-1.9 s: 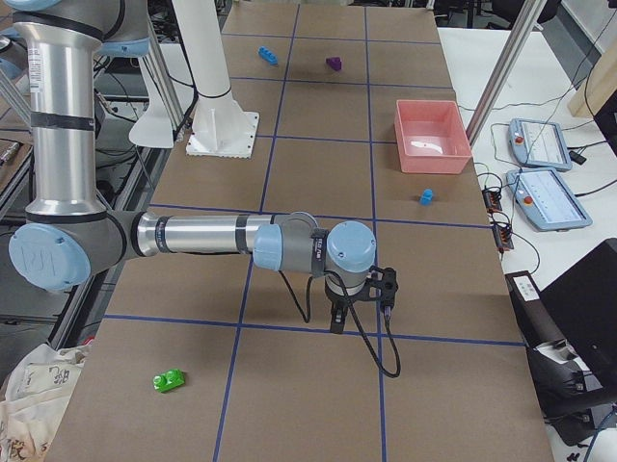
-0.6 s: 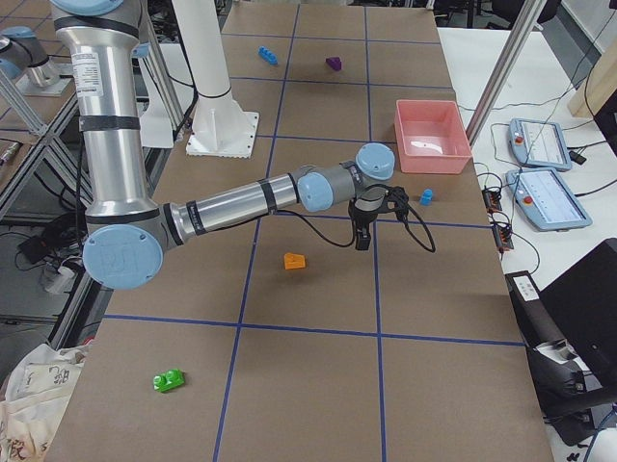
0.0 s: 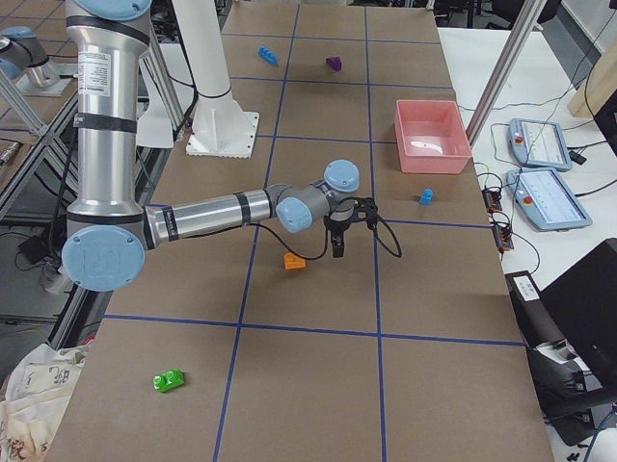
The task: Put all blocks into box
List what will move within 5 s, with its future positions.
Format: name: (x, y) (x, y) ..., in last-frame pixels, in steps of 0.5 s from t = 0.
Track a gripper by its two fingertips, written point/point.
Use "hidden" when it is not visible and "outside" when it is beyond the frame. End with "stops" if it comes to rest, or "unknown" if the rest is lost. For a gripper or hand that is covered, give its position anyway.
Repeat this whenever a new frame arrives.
orange block: (294, 261) (294, 261) (294, 261) (294, 261) (294, 261) (295, 259) (300, 253) (307, 244) (355, 182) (378, 157) (399, 133)
robot's left gripper: outside/(359, 2) outside/(359, 2) outside/(358, 2) outside/(358, 3) outside/(358, 3) outside/(358, 3) outside/(358, 2) outside/(357, 7) (358, 15)/(353, 22) (350, 35)/(341, 42) (344, 48)/(333, 55)
robot's right gripper: (332, 230)/(335, 255) (308, 238)/(312, 261) (295, 248)/(298, 271) (292, 254)/(294, 268) (291, 253)/(293, 266) (290, 254)/(291, 267) (292, 254)/(293, 263) (306, 230)/(307, 239) (350, 178)/(350, 186) (378, 138)/(379, 146) (401, 113)/(401, 120)

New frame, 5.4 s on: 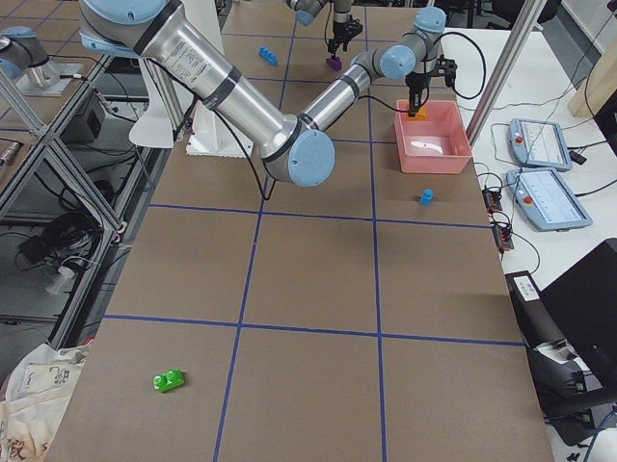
orange block: (416, 114) (416, 124) (416, 134) (416, 145) (415, 145) (414, 144) (414, 143) hidden hidden hidden hidden
purple block: (334, 64) (334, 63) (334, 63) (335, 63) (342, 60) (351, 57) (361, 56) (385, 67) (409, 77) (422, 86) (424, 95)
robot's left gripper: (341, 54)/(331, 61) (340, 58)/(329, 65) (339, 59)/(329, 66) (335, 62)/(331, 65) (333, 57)/(329, 59) (342, 50)/(340, 52) (368, 60)/(368, 63) (394, 69)/(395, 72) (412, 77)/(414, 80) (423, 85)/(425, 89) (423, 98)/(425, 102)
robot's right gripper: (411, 110)/(411, 117) (425, 111)/(425, 118) (425, 116)/(426, 123) (424, 114)/(426, 127) (425, 102)/(426, 120) (420, 116)/(424, 135) (421, 161)/(430, 180) (426, 179)/(436, 197) (422, 180)/(432, 198) (423, 185)/(433, 202) (424, 188)/(433, 204)

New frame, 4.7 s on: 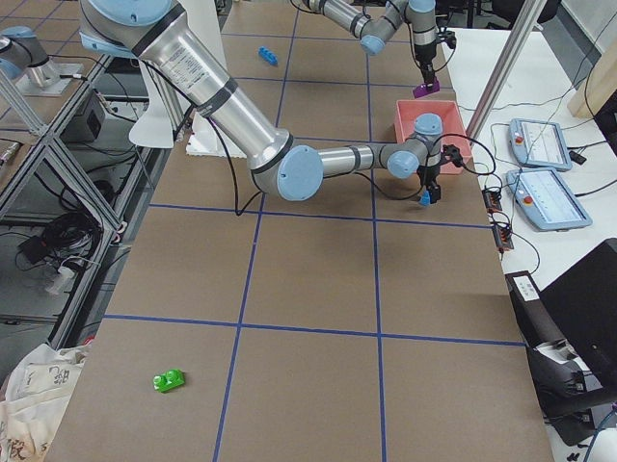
purple block: (426, 90) (423, 100) (419, 110) (416, 120) (415, 126) stops
small blue block: (426, 197) (426, 197) (429, 198) (434, 198) (439, 190) (443, 168) (447, 146) (442, 146) (436, 148) stops
robot's left gripper: (426, 90)/(427, 94) (421, 102)/(423, 106) (420, 103)/(422, 108) (419, 98)/(424, 109) (419, 98)/(425, 109) (420, 94)/(426, 105) (413, 77)/(417, 88) (393, 57)/(393, 69) (364, 39)/(360, 51) (340, 28)/(335, 39) (313, 30)/(308, 39)
robot's right gripper: (424, 187)/(433, 203) (424, 189)/(433, 204) (424, 190)/(431, 202) (428, 193)/(432, 200) (441, 184)/(444, 190) (448, 160)/(451, 166) (446, 134)/(448, 140) (434, 122)/(437, 128) (431, 116)/(435, 130) (429, 113)/(433, 131) (415, 140)/(419, 160)

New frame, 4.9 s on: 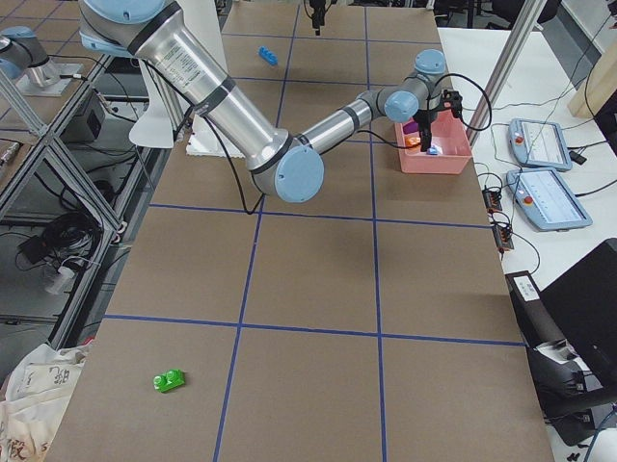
long blue block: (268, 56) (268, 56) (268, 56) (268, 56) (268, 56) (268, 56) (268, 56) (268, 56) (269, 52) (273, 49) (303, 52)
robot's left gripper: (320, 28)/(316, 37) (295, 38)/(290, 46) (281, 47)/(275, 55) (275, 47)/(268, 55) (272, 48)/(264, 56) (272, 50)/(265, 58) (270, 52)/(262, 60) (267, 56)/(264, 59) (264, 51)/(262, 54) (269, 50)/(267, 52) (293, 53)/(292, 54)
robot's right gripper: (420, 131)/(423, 151) (390, 172)/(395, 193) (357, 203)/(365, 224) (336, 225)/(344, 248) (317, 243)/(326, 268) (306, 254)/(315, 279) (299, 259)/(307, 284) (292, 267)/(301, 294) (277, 283)/(287, 311) (250, 311)/(260, 340) (212, 334)/(221, 365)

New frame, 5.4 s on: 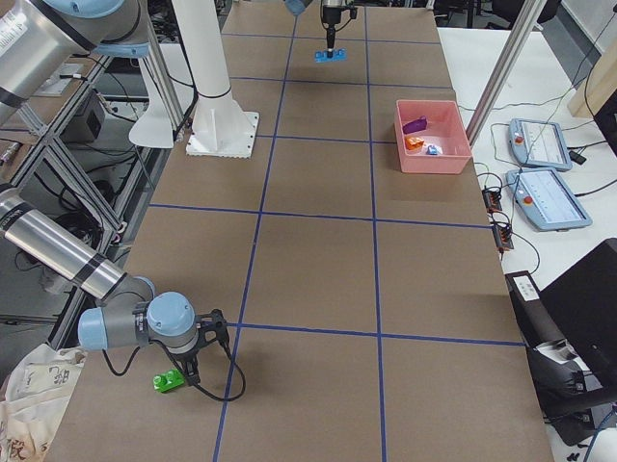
long blue block: (330, 56) (344, 57) (357, 60) (368, 65) (389, 74) (411, 83) (421, 88) (425, 95) (428, 106) (427, 120) (426, 134)
robot's left gripper: (326, 57)/(326, 59) (345, 59)/(345, 61) (351, 59)/(352, 61) (369, 68)/(370, 70) (396, 79)/(399, 81) (412, 86)/(416, 88) (417, 89)/(422, 91) (419, 92)/(424, 94) (425, 107)/(429, 109) (425, 111)/(430, 113) (420, 108)/(432, 113)
robot's right gripper: (189, 344)/(196, 376) (184, 357)/(190, 389) (180, 361)/(186, 394) (181, 359)/(186, 392) (184, 364)/(188, 386) (184, 374)/(184, 377) (183, 374)/(183, 375) (183, 355)/(187, 383) (173, 353)/(178, 386) (167, 355)/(173, 388) (165, 360)/(170, 392)

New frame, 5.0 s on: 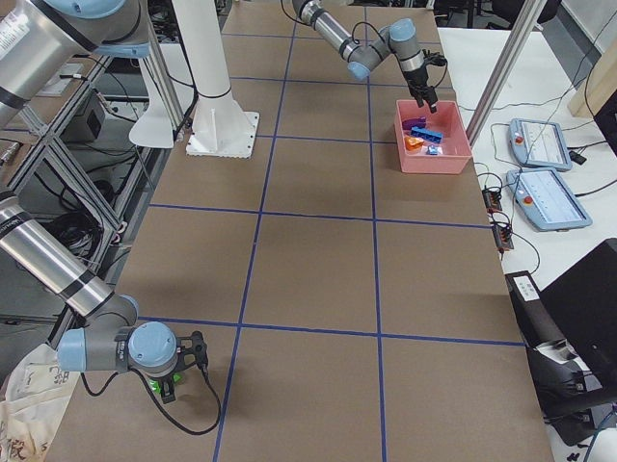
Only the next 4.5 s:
green block: (165, 382) (171, 376) (177, 370) (197, 363) (270, 357) (331, 318) (383, 250) (433, 184) (443, 144) (449, 118)
robot's left gripper: (420, 108)/(432, 114) (418, 111)/(429, 116) (417, 111)/(428, 116) (417, 111)/(428, 116) (417, 110)/(429, 115) (423, 97)/(435, 101) (429, 58)/(437, 67) (423, 32)/(425, 44) (407, 15)/(405, 30) (396, 13)/(393, 27)
robot's right gripper: (165, 360)/(170, 392) (168, 372)/(170, 385) (172, 362)/(175, 374) (197, 351)/(200, 363) (257, 350)/(260, 362) (350, 319)/(356, 331) (410, 249)/(416, 260) (434, 179)/(438, 187) (448, 120)/(451, 127) (446, 115)/(448, 121)

